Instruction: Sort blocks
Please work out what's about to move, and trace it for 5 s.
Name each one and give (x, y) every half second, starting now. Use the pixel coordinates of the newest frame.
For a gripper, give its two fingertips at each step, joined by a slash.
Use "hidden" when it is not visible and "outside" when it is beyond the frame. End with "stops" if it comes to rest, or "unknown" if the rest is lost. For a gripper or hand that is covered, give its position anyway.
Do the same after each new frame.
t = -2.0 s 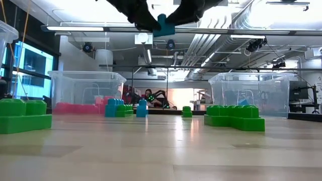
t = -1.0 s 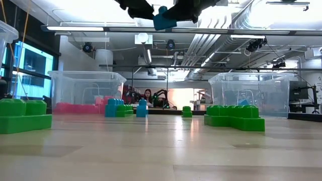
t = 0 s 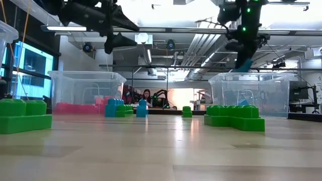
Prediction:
small blue block: (243, 66) (252, 95) (256, 108) stops
robot's left gripper: (137, 43)/(139, 30) (140, 37)/(141, 23) (147, 1)/outside outside outside outside outside outside outside outside outside
robot's right gripper: (245, 64)/(246, 64) (243, 67)/(251, 66) (193, 14)/(193, 19) (174, 11)/(175, 12) (172, 1)/(172, 3) outside outside outside outside outside outside

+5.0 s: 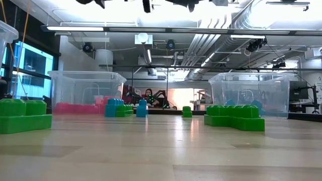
small blue block: (142, 109) (142, 109) (142, 109) (142, 109) (142, 109) (142, 109) (142, 109) (143, 109) (145, 109) (149, 102) (159, 84)
robot's left gripper: outside outside outside (127, 55)/(127, 55) (146, 86)/(147, 86) (142, 92)/(149, 91) (141, 99)/(151, 99) (140, 105)/(150, 105) (140, 107)/(150, 108) (141, 115)/(149, 117) (157, 91)/(159, 90)
robot's right gripper: outside outside outside/(164, 2) (168, 13)/(169, 15) (176, 10)/(177, 11) (183, 17)/(184, 18) (184, 21)/(185, 22) (185, 24)/(186, 25) (186, 26)/(187, 27) (186, 26)/(187, 27) (184, 21)/(185, 22)

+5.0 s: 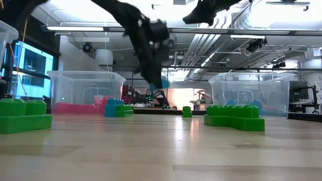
small blue block: (159, 84) (166, 38) (168, 28) (174, 34) (181, 41) (188, 47) (207, 68) (230, 92) (243, 107) stops
robot's left gripper: (157, 91)/(159, 90) (166, 38)/(166, 37) (168, 37)/(168, 37) (172, 33)/(172, 32) (172, 33)/(172, 31) (137, 48)/(137, 44) (134, 43)/(136, 34) (135, 41)/(137, 32) (134, 52)/(136, 51) (117, 86)/(117, 86) (111, 93)/(111, 93)
robot's right gripper: (184, 21)/(185, 22) (177, 9)/(177, 13) (176, 19)/(176, 23) (172, 29)/(171, 32) (171, 29)/(171, 29) (183, 42)/(183, 42) (234, 71)/(235, 71) (238, 73)/(244, 73) (219, 62)/(227, 66) (207, 55)/(214, 60) (206, 55)/(213, 60)

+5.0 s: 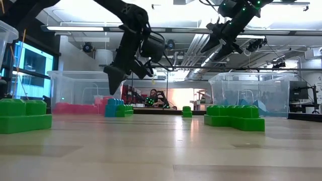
long blue block: (114, 108) (114, 108) (119, 109) (126, 109) (133, 110) stops
robot's left gripper: (111, 93)/(111, 93) (111, 98)/(111, 98) (98, 96)/(98, 96) (102, 97)/(102, 97) (131, 68)/(131, 68) (162, 71)/(162, 71) (156, 102)/(156, 102) (147, 104)/(147, 104) (121, 104)/(121, 104) (131, 75)/(131, 75) (145, 56)/(145, 56)

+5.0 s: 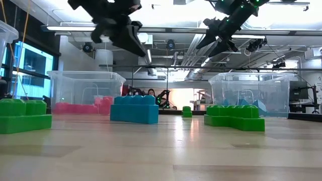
long blue block: (134, 110) (134, 110) (134, 110) (134, 110) (147, 87) (184, 56) (213, 51) (237, 73) (261, 103) (263, 109) (264, 112)
robot's left gripper: (145, 56)/(145, 56) (143, 68)/(141, 68) (139, 90)/(130, 89) (129, 115)/(117, 117) (129, 108)/(126, 108) (179, 56)/(181, 55) (213, 56)/(217, 55) (221, 62)/(229, 58) (205, 43)/(212, 38) (188, 31)/(191, 15) (157, 39)/(165, 22)
robot's right gripper: (201, 51)/(208, 57) (201, 51)/(208, 57) (201, 51)/(208, 57) (201, 51)/(208, 57) (201, 50)/(208, 56) (208, 13)/(212, 22) (210, 11)/(214, 20) (209, 8)/(212, 18) (208, 9)/(212, 18) (208, 7)/(211, 16) (191, 12)/(193, 24)

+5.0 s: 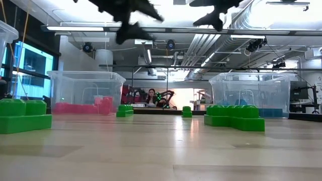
green block: (23, 117) (23, 117) (23, 117) (24, 117) (25, 117) (26, 117) (36, 116) (90, 96) (142, 60) (127, 46) hidden
robot's left gripper: (157, 39)/(165, 22) (107, 58)/(116, 49) (57, 78)/(53, 78) (46, 86)/(58, 89) (33, 110)/(49, 118) (31, 114)/(51, 122) (23, 126)/(35, 133) (116, 91)/(121, 89) (162, 69)/(165, 67) (113, 18)/(113, 12) outside
robot's right gripper: (191, 12)/(193, 24) outside outside outside outside outside outside outside outside outside outside

